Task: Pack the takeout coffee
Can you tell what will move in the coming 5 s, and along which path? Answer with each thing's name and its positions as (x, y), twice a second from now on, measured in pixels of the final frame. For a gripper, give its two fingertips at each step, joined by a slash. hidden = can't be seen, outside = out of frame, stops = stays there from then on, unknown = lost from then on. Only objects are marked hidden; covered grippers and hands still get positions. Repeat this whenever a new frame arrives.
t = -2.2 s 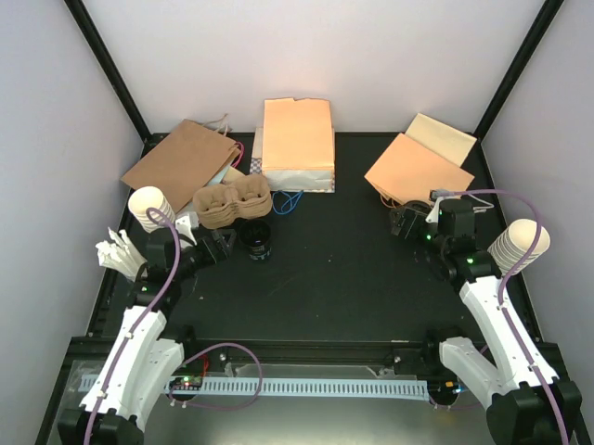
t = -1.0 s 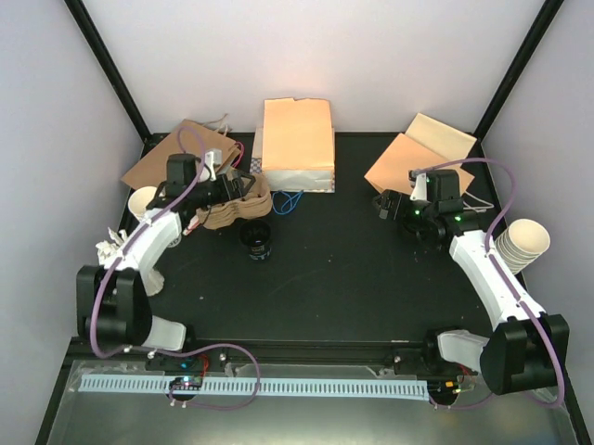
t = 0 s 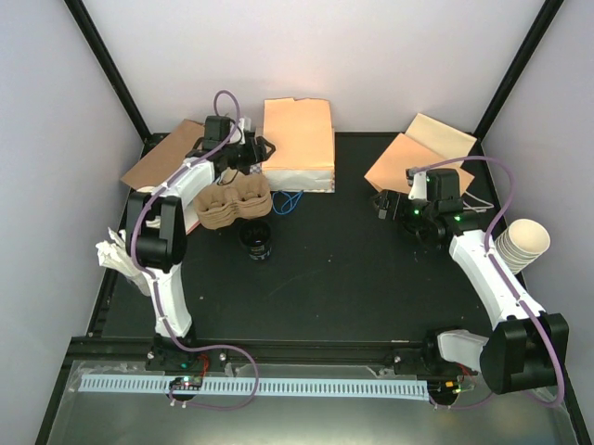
orange paper bag with white handles: (298, 144) (301, 145) (304, 141) (314, 139) (322, 159) (331, 189) (350, 230) (344, 236) (344, 241) stops
robot's left gripper: (257, 155)/(274, 149) (265, 155)/(270, 152) (271, 151)/(271, 151) (281, 154)/(281, 154) (281, 176)/(281, 176) (286, 225)/(286, 225) (295, 255)/(295, 255) (293, 261)/(293, 261) (290, 268)/(290, 268) stops
robot's right gripper: (370, 201)/(398, 207) (369, 200)/(397, 205) (369, 200)/(397, 206) (372, 194)/(400, 200) (381, 172)/(411, 177) (408, 158)/(441, 166) (416, 168)/(451, 176) (415, 175)/(452, 185) (410, 202)/(438, 208) (395, 204)/(416, 205) (393, 193)/(409, 194)

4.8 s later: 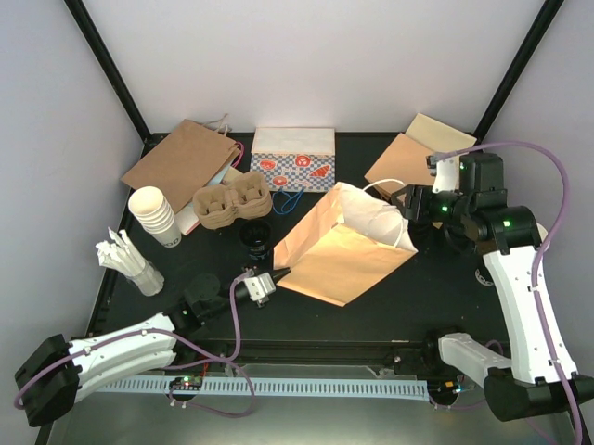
orange paper bag with white handles: (344, 244) (345, 244) (354, 233) (352, 228) (350, 240) (351, 245) (352, 245) (353, 230) (348, 210) (342, 209) (339, 209)
robot's left gripper: (290, 270)/(290, 270) (286, 263)/(293, 279) (256, 213)/(284, 243) (284, 191)/(312, 223) (296, 185)/(317, 225) (324, 200)/(332, 233) (342, 208)/(343, 221) (336, 203)/(336, 203) (330, 191)/(330, 191) (321, 185)/(321, 186) (319, 189)/(320, 190)
robot's right gripper: (392, 196)/(412, 198) (394, 188)/(394, 188) (375, 175)/(375, 175) (357, 188)/(357, 188) (356, 198)/(357, 198) (354, 203)/(355, 203) (355, 204)/(358, 202) (368, 203)/(390, 191) (365, 208)/(392, 201) (353, 200)/(372, 206) (345, 186)/(361, 201)

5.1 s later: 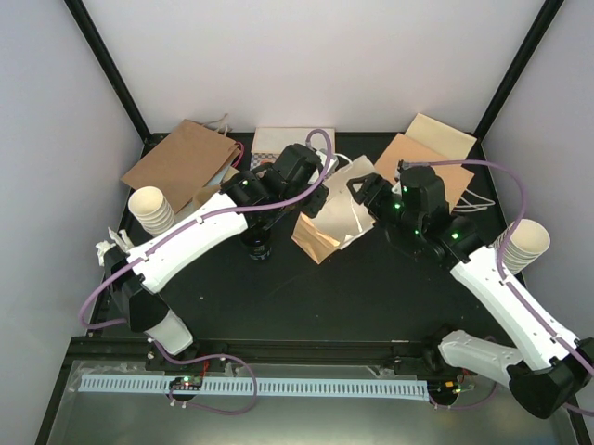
orange paper bag with white handles: (338, 209) (337, 210) (335, 209) (334, 209) (329, 206) (323, 199) (330, 194) (337, 194) (334, 199) stops
robot's left gripper: (319, 190)/(320, 190) (320, 191)/(320, 191) (317, 187)/(318, 188) (316, 187)/(317, 187) (315, 186)/(316, 186) (307, 167)/(309, 168) (311, 163)/(312, 164) (319, 166)/(321, 166) (314, 168)/(328, 175) (274, 162)/(302, 175) (215, 203)/(251, 203)
robot's right gripper: (349, 183)/(364, 199) (347, 175)/(362, 190) (344, 164)/(362, 174) (349, 185)/(379, 177) (345, 202)/(353, 198) (343, 242)/(350, 235) (351, 251)/(370, 244) (354, 236)/(382, 228) (354, 205)/(388, 197) (363, 189)/(399, 179) (366, 191)/(402, 180)

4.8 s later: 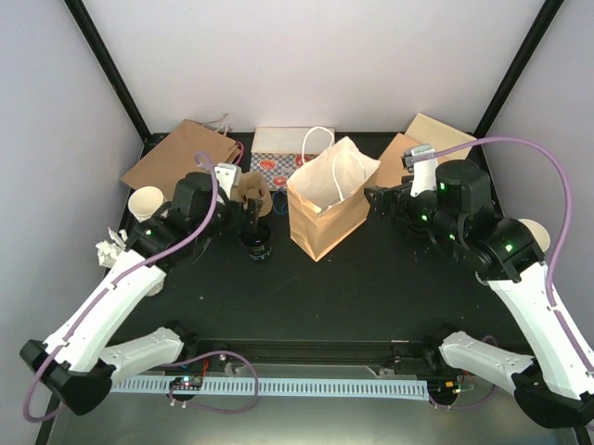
robot's left gripper: (224, 195)/(261, 202) (217, 198)/(249, 194) (217, 193)/(247, 185) (220, 199)/(243, 192) (223, 197)/(237, 193) (219, 189)/(233, 185) (214, 191)/(239, 183) (221, 197)/(238, 192) (221, 191)/(232, 188) (219, 194)/(231, 190) (218, 197)/(237, 192)
robot's right gripper: (366, 191)/(402, 180) (367, 198)/(404, 187) (367, 201)/(403, 190) (367, 202)/(403, 190) (364, 203)/(399, 191) (363, 204)/(398, 192) (362, 205)/(397, 192) stops

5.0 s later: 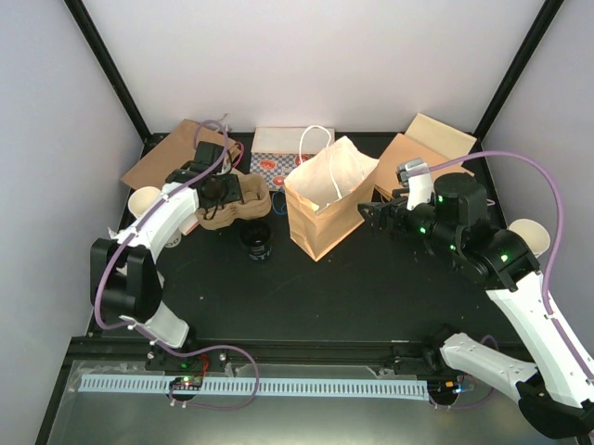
brown pulp cup carrier: (231, 197) (231, 197) (231, 197) (231, 196) (231, 195) (228, 190) (207, 186) (211, 239) (243, 292) (267, 298) (282, 301)
robot's left gripper: (219, 197)/(238, 192) (241, 191)/(264, 191) (253, 192)/(276, 197) (249, 190)/(267, 194) (245, 183)/(257, 185) (246, 180)/(247, 180) (224, 168)/(225, 168) (224, 236)/(225, 236) (255, 292)/(255, 292) (300, 290)/(314, 297) (291, 276)/(322, 289)
robot's right gripper: (359, 206)/(392, 193) (358, 207)/(392, 194) (358, 207)/(392, 194) (358, 207)/(392, 194) (358, 207)/(392, 194) (358, 207)/(392, 194) (358, 207)/(392, 194) (361, 219)/(394, 206) (359, 241)/(389, 232) (363, 249)/(393, 244) (360, 254)/(391, 250)

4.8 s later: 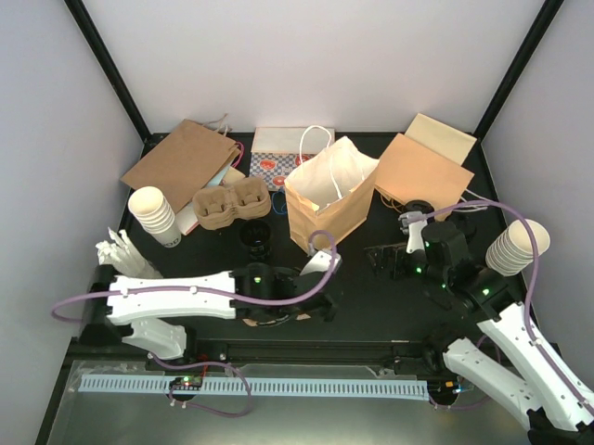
robot's left gripper: (313, 282)/(340, 296) (248, 278)/(282, 284) (225, 273)/(258, 275) (223, 269)/(256, 271) (222, 265)/(255, 268) (222, 265)/(255, 267) (220, 264)/(253, 267) stops
robot's right gripper: (364, 252)/(395, 247) (338, 278)/(368, 272) (292, 293)/(325, 285) (266, 303)/(297, 294) (268, 307)/(298, 301) (272, 311)/(299, 305) (274, 307)/(297, 301) (278, 301)/(294, 297) (275, 300)/(297, 295) (279, 301)/(293, 297) (279, 295)/(292, 292)

